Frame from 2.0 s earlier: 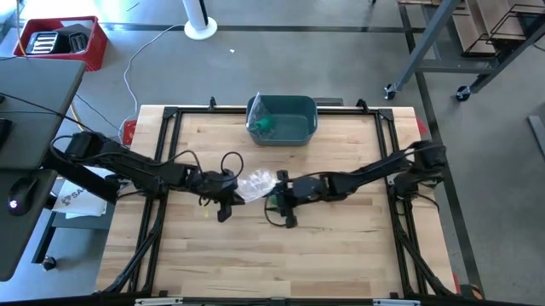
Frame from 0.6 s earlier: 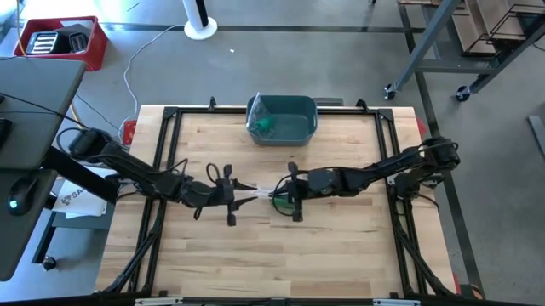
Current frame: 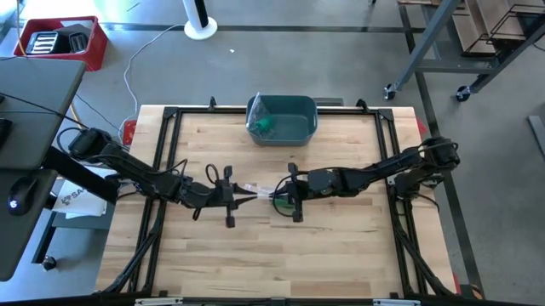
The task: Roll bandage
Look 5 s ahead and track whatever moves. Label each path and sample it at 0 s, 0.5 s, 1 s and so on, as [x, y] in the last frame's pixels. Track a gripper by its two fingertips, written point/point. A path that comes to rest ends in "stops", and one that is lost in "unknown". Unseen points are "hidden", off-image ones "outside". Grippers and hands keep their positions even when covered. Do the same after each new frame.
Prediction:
clear plastic zip bag: [263, 192] [264, 192] [265, 192] [264, 192] [266, 196] [268, 199] [269, 200] [268, 201] [267, 206] stops
robot's left gripper: [257, 194]/[257, 196] [260, 194]/[260, 195] [256, 188]/[256, 194] [256, 194]/[256, 196] [259, 196]/[259, 196] [258, 199]/[258, 199] [259, 199]/[259, 199] [255, 203]/[255, 203] stops
robot's right gripper: [270, 196]/[270, 196] [270, 196]/[270, 196] [270, 198]/[270, 198] [270, 198]/[270, 198] [270, 198]/[270, 198] [265, 202]/[264, 191] [259, 202]/[259, 199] [267, 201]/[267, 200] [287, 206]/[287, 205] [292, 205]/[292, 196] [278, 207]/[277, 195]

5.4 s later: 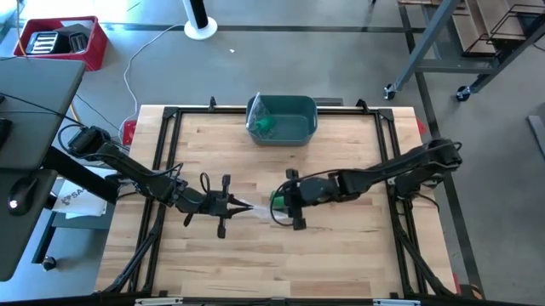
clear plastic zip bag: [265, 210] [265, 210] [266, 211] [266, 212] [266, 209] [267, 208] [265, 208] [266, 208] [264, 207] [262, 192] [262, 176]
robot's left gripper: [253, 207]/[253, 207] [253, 207]/[253, 207] [253, 207]/[253, 207] [253, 206]/[253, 206] [253, 205]/[253, 205] [253, 205]/[253, 205] [253, 205]/[253, 205] [253, 206]/[253, 206] [253, 206]/[253, 206] [251, 190]/[252, 197] [256, 173]/[257, 180]
robot's right gripper: [273, 209]/[271, 198] [274, 201]/[274, 193] [273, 210]/[272, 200] [273, 216]/[271, 206] [272, 212]/[270, 203] [271, 210]/[270, 200] [270, 217]/[269, 209] [272, 207]/[271, 199] [271, 213]/[270, 205] [274, 196]/[274, 196] [275, 187]/[275, 187]

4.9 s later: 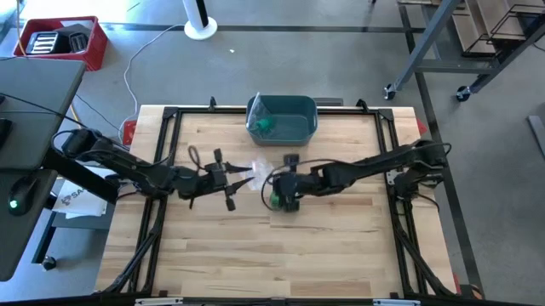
robot's left gripper: [252, 169]/[254, 176] [263, 179]/[264, 186] [259, 175]/[260, 182] [261, 175]/[262, 182] [264, 174]/[265, 181] [258, 174]/[260, 181] [258, 177]/[259, 184] [258, 177]/[260, 185] [253, 177]/[254, 181] [248, 176]/[248, 176] [242, 177]/[242, 177]
robot's right gripper: [275, 178]/[275, 178] [271, 183]/[271, 183] [267, 184]/[267, 184] [274, 178]/[274, 178] [271, 181]/[271, 181] [267, 183]/[267, 183] [267, 180]/[267, 180] [267, 181]/[267, 181] [268, 183]/[268, 183] [270, 188]/[270, 184] [295, 207]/[295, 195]

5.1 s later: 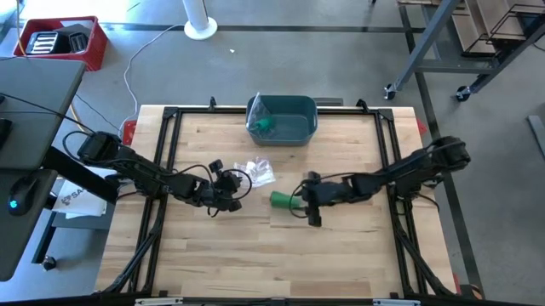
clear plastic zip bag: [255, 173] [255, 174] [254, 172] [253, 170] [253, 167] [256, 166] [258, 166] [259, 169] [263, 174] [267, 179] [263, 180]
green bandage roll: [284, 201] [283, 202] [279, 197] [275, 192] [271, 187] [271, 182] [269, 176] [266, 176] [268, 181] [270, 185] [262, 181]
robot's left gripper: [242, 177]/[242, 177] [242, 179]/[242, 179] [245, 180]/[245, 180] [253, 181]/[253, 181] [257, 179]/[257, 179] [257, 179]/[257, 179] [261, 179]/[261, 179] [265, 182]/[265, 182] [261, 183]/[261, 183] [263, 182]/[263, 182] [266, 191]/[266, 191]
robot's right gripper: [294, 208]/[294, 196] [289, 211]/[289, 200] [285, 207]/[285, 206] [274, 193]/[274, 191] [277, 191]/[277, 190] [276, 191]/[277, 190] [273, 182]/[273, 181] [270, 179]/[271, 176] [272, 197]/[274, 187] [271, 203]/[271, 198] [268, 187]/[268, 187]

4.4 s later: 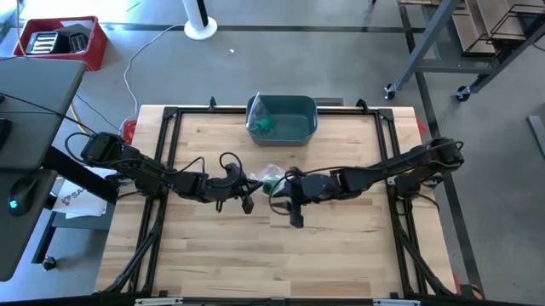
clear plastic zip bag: [268, 179] [260, 178] [274, 185] [274, 189] [276, 194] [275, 196] stops
green bandage roll: [272, 186] [259, 179] [277, 186] [277, 188] [277, 194] [275, 196] [278, 196] [278, 200] stops
robot's left gripper: [263, 182]/[263, 182] [266, 191]/[266, 191] [264, 188]/[264, 188] [267, 192]/[267, 192] [263, 193]/[263, 193] [263, 196]/[263, 196] [262, 192]/[262, 194] [269, 183]/[269, 199] [286, 182]/[288, 199] [284, 190]/[285, 196] [283, 192]/[283, 196]
robot's right gripper: [273, 203]/[273, 196] [268, 186]/[268, 185] [270, 191]/[270, 191] [271, 189]/[271, 189] [293, 196]/[293, 194] stops

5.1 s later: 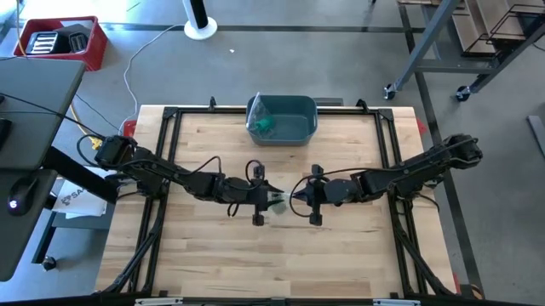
robot's left gripper: [283, 192]/[283, 199] [284, 194]/[284, 197] [283, 196]/[283, 196] [283, 196]/[283, 196] [283, 196]/[283, 196] [283, 196]/[283, 196] [285, 194]/[285, 203] [289, 195]/[289, 200] [284, 198]/[284, 200] [264, 198]/[264, 201] [264, 194]/[264, 203]

